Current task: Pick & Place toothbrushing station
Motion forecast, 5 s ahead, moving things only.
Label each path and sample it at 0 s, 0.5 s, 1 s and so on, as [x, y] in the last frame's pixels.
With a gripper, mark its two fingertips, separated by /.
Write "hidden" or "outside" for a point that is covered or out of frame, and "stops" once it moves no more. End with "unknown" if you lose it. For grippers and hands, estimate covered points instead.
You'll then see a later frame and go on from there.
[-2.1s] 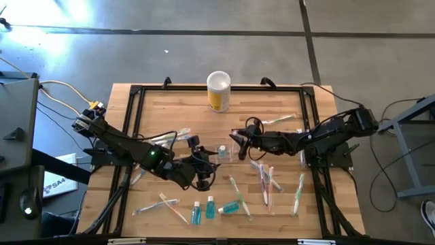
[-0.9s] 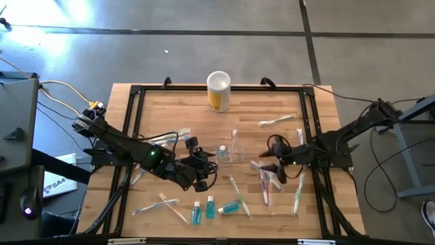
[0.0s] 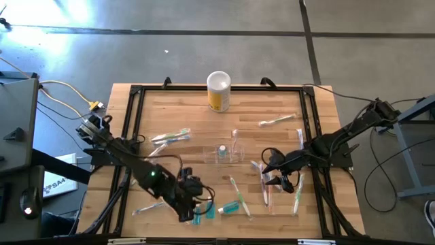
teal mouthwash bottle: [196, 214] [196, 214] [196, 214] [196, 214] [196, 214] [196, 214] [196, 214] [196, 214] [195, 216] [194, 224] [193, 231]
teal mouthwash bottle: [210, 208] [210, 208] [210, 208] [210, 208] [210, 208] [210, 208] [210, 208] [210, 208] [212, 206] [214, 202] [215, 198]
robot's left gripper: [202, 192]/[202, 202] [196, 188]/[202, 193] [202, 194]/[207, 199] [200, 190]/[206, 195] [193, 188]/[202, 193] [197, 192]/[211, 201] [184, 200]/[201, 206] [186, 199]/[202, 205] [189, 198]/[204, 206] [193, 200]/[199, 204] [196, 202]/[198, 203]
robot's right gripper: [264, 184]/[261, 174] [264, 185]/[261, 175] [265, 185]/[262, 175] [265, 186]/[262, 176] [271, 194]/[266, 184] [271, 197]/[266, 186] [272, 201]/[267, 191] stops

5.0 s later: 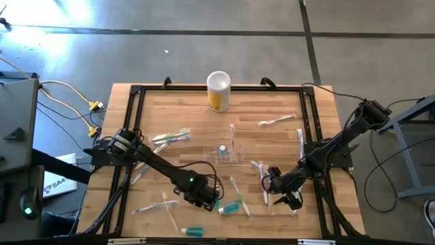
teal mouthwash bottle: [193, 231] [193, 232] [193, 232] [192, 232] [192, 232] [192, 232] [192, 232] [193, 231] hidden hidden [230, 199]
robot's left gripper: [196, 202]/[198, 203] [196, 194]/[198, 196] [193, 194]/[200, 199] [195, 196]/[200, 204] [189, 205]/[191, 215] [186, 223]/[188, 235] [187, 225]/[188, 236] [187, 221]/[188, 227] [192, 208]/[193, 214] [213, 196]/[212, 202] [223, 187]/[222, 193]
robot's right gripper: [273, 204]/[267, 194] [273, 204]/[267, 194] [273, 204]/[267, 194] [272, 204]/[267, 194] [267, 208]/[262, 198] [268, 218]/[263, 207] [270, 230]/[265, 220] [270, 234]/[264, 224] [263, 230]/[257, 219] [247, 212]/[241, 203] [239, 199]/[235, 190]

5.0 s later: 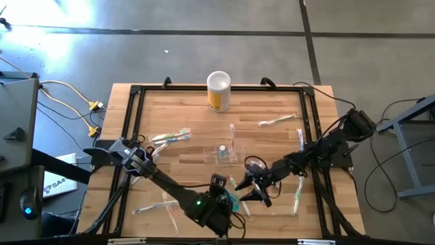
teal mouthwash bottle: [230, 199] [234, 197] [237, 195] [239, 193] [240, 193] [242, 189] [243, 186] [246, 184] [248, 182] stops
robot's left gripper: [223, 187]/[222, 193] [229, 182]/[227, 187] [233, 180]/[231, 184] [233, 179]/[231, 184] [234, 179]/[232, 184] [238, 178]/[235, 183] [237, 179]/[235, 184] [228, 173]/[224, 184] [236, 174]/[235, 187] [247, 179]/[247, 192] [247, 178]/[247, 191]
robot's right gripper: [239, 199]/[235, 190] [237, 194]/[234, 185] [237, 194]/[235, 186] [236, 189]/[236, 187] [236, 189]/[235, 185] [237, 192]/[235, 186] [237, 191]/[236, 188] [237, 190]/[236, 187] [241, 183]/[240, 180] stops

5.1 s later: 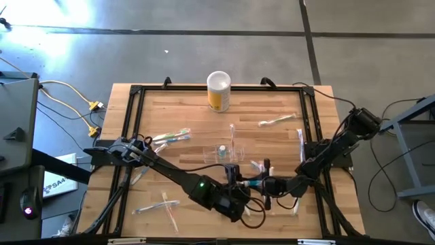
robot's left gripper: [248, 179]/[248, 191] [248, 182]/[249, 188] [248, 183]/[248, 188] [234, 175]/[235, 180] [223, 151]/[224, 156] [224, 150]/[224, 154] [220, 148]/[220, 153] [223, 151]/[223, 155] [226, 151]/[225, 155] [224, 150]/[224, 154] [220, 151]/[220, 155]
robot's right gripper: [244, 183]/[244, 180] [244, 184]/[244, 181] [244, 186]/[244, 179] [251, 181]/[254, 169] [253, 187]/[256, 175] stops

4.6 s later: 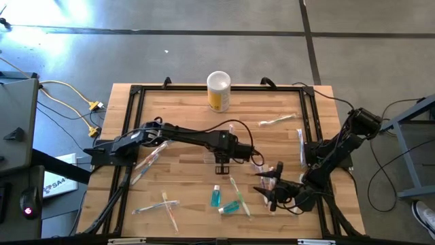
robot's left gripper: [222, 151]/[222, 155] [220, 150]/[220, 154] [220, 148]/[220, 155] [220, 150]/[220, 157] [223, 148]/[223, 156] [217, 155]/[217, 163] [214, 157]/[213, 166] [178, 137]/[180, 145] [181, 130]/[184, 136] [180, 134]/[183, 140] [181, 136]/[184, 141]

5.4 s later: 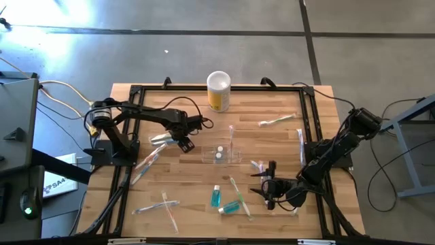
wrapped blue toothbrush: [172, 140] [175, 144] [176, 141] hidden hidden hidden [208, 145] [210, 146] [215, 147] stops
wrapped pink toothbrush: [151, 156] [153, 160] [155, 164] stops
wrapped blue toothbrush: [145, 169] [147, 172] [150, 176] stops
robot's left gripper: [178, 139]/[181, 144] [177, 142]/[179, 144] [184, 138]/[184, 138] [199, 132]/[199, 132] [221, 144]/[221, 144] [219, 139]/[219, 139] [217, 141]/[217, 142] [219, 142]/[220, 143] [220, 139]/[224, 147] [213, 138]/[216, 147] [208, 151]/[210, 161]
robot's right gripper: [250, 188]/[251, 176] [250, 188]/[251, 176] [250, 188]/[251, 176] [251, 191]/[251, 179] [251, 191]/[251, 179] [251, 192]/[251, 180] [250, 190]/[250, 178] [250, 190]/[250, 178] [250, 190]/[250, 178] [259, 185]/[260, 173] [261, 146]/[265, 136]

